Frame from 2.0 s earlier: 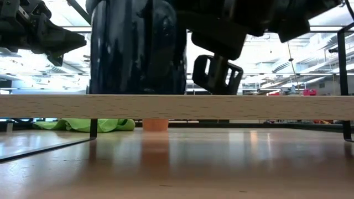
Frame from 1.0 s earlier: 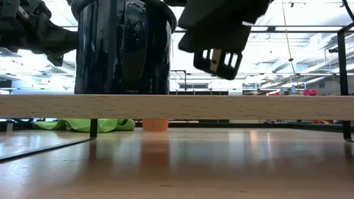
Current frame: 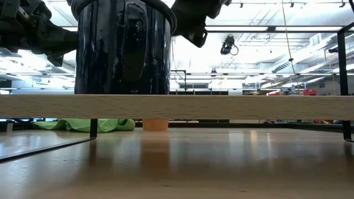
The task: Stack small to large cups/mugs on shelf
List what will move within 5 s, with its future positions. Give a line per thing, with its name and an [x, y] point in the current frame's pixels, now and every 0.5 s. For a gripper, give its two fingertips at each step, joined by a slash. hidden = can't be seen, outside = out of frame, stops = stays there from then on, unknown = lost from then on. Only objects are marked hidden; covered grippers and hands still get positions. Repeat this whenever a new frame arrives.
left gripper: [86, 43]/[85, 38] [79, 24]/[76, 18] outside outside outside outside outside outside outside outside outside
right gripper: [155, 19]/[147, 22] [158, 7]/[150, 10] [181, 16]/[179, 14] [203, 26]/[207, 18] [202, 32]/[207, 24] [195, 38]/[200, 30] [189, 42]/[192, 34] [184, 41]/[187, 32] [179, 39]/[181, 30] [174, 35]/[174, 25] [175, 33]/[176, 24]

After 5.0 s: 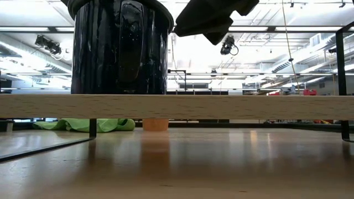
dark navy enamel mug: [120, 44] [118, 44] [95, 44] [75, 49] [75, 49] [75, 49] [75, 49] [75, 49] [75, 49] [75, 48] [66, 47]
left gripper: outside outside [124, 30]/[138, 28] [121, 41]/[134, 39] [118, 36]/[132, 33] stops
right gripper: [175, 33]/[176, 24] [178, 38]/[179, 27] [191, 18]/[196, 6] [177, 0]/[169, 0] [145, 17]/[143, 8] [135, 5]/[134, 19] [130, 2]/[130, 25] [123, 12]/[127, 34] [121, 11]/[126, 32] [121, 10]/[126, 28] [122, 13]/[126, 27]

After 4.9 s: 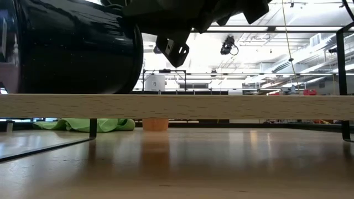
dark navy enamel mug: [67, 48] [62, 46] [64, 44] [74, 41] [88, 40] [106, 43] [124, 45] [145, 46] [160, 48] [165, 50] [174, 52]
left gripper: [119, 36]/[132, 33] [119, 36]/[132, 33] [121, 36]/[133, 33] [122, 35]/[134, 32] [124, 34]/[136, 31] [126, 33]/[137, 30] [128, 32]/[139, 29] [133, 34]/[144, 31] [138, 40]/[148, 35] [142, 40]/[152, 35] [144, 40]/[154, 35]
right gripper: [122, 12]/[126, 27] [123, 14]/[127, 27] [127, 17]/[131, 27] [133, 11]/[135, 22] [142, 9]/[141, 18] [153, 10]/[147, 16] [165, 11]/[155, 14] [183, 12]/[172, 14] [197, 16]/[186, 14] [206, 19]/[196, 16] [210, 20]/[201, 16]

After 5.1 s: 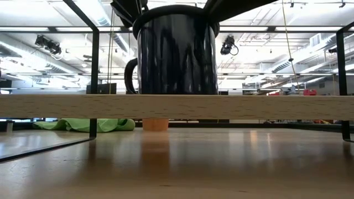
dark navy enamel mug: [176, 53] [170, 56] [170, 56] [169, 56] [165, 55] [157, 50] [156, 42] [156, 42] [152, 40] [147, 38] [144, 37]
left gripper: [145, 40]/[155, 35] [147, 39]/[157, 34] [146, 37]/[158, 34] [146, 50]/[161, 47] [144, 58]/[158, 55] [137, 55]/[152, 53] [134, 53]/[148, 50] [134, 50]/[148, 47] [130, 44]/[144, 42] [127, 39]/[141, 36] [124, 36]/[138, 33]
right gripper: [210, 20]/[201, 15] [202, 10]/[192, 4] outside outside [209, 41]/[205, 35] [205, 44]/[200, 38] [204, 49]/[196, 39] [209, 47]/[204, 40] [205, 38]/[199, 30] [202, 28]/[194, 21] [206, 23]/[198, 15]

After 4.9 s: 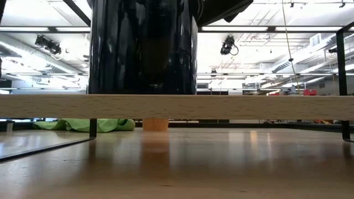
dark navy enamel mug: [144, 36] [144, 38] [144, 38] [140, 36] [132, 37] [125, 39] [121, 41] [116, 43] stops
left gripper: [124, 36]/[138, 33] [124, 36]/[138, 33] [124, 36]/[138, 33] [119, 36]/[132, 33] [111, 36]/[125, 33] [107, 37]/[121, 34] [105, 38]/[119, 35] stops
right gripper: [199, 25]/[191, 17] [233, 15]/[228, 9] outside [161, 45]/[166, 25] [156, 33]/[159, 17] [148, 20]/[151, 11] [142, 12]/[145, 11] [137, 4]/[139, 11] outside outside outside

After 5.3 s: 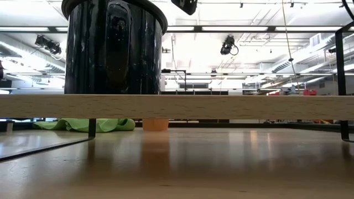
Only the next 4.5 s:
dark navy enamel mug: [114, 44] [114, 44] [118, 45] [122, 47] [126, 48] [128, 49] [130, 50] [122, 49] [127, 50] [133, 50]
left gripper: [102, 39]/[116, 36] [99, 52]/[113, 49] [98, 62]/[112, 59] [97, 73]/[111, 70] [97, 82]/[111, 78] stops
right gripper: outside [136, 14]/[130, 17] [139, 23]/[132, 24] [142, 33]/[134, 32] [145, 42]/[136, 39] [147, 43]/[137, 40] [149, 44]/[138, 41] [146, 46]/[136, 41] [153, 48]/[144, 43] [160, 50]/[151, 45]

